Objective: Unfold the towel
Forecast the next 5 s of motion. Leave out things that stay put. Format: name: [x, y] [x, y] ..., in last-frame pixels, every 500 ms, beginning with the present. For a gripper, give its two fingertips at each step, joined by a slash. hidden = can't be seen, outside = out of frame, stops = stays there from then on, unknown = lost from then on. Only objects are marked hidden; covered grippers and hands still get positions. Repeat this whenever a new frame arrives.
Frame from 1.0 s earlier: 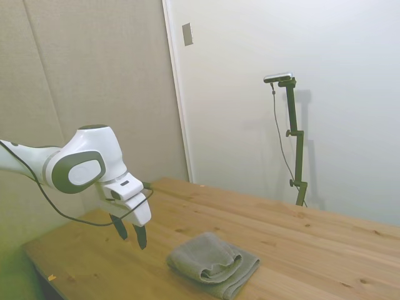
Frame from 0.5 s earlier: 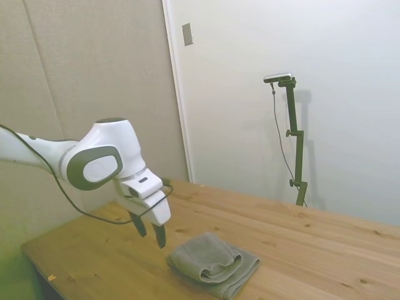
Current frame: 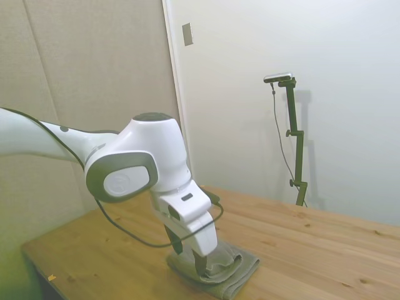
gray towel: [213, 265] [213, 265] [213, 265] [213, 265] [213, 265] [212, 264] [210, 262] [203, 256] [200, 255] stops
gripper: [202, 277]/[182, 256] [218, 297]/[196, 270] [217, 283]/[194, 260] [215, 285]/[192, 262] [214, 284]/[191, 262] [210, 273]/[199, 263] [197, 236]/[193, 234] [171, 213]/[167, 211] [159, 215]/[159, 215] [161, 217]/[157, 215] [170, 217]/[158, 212]

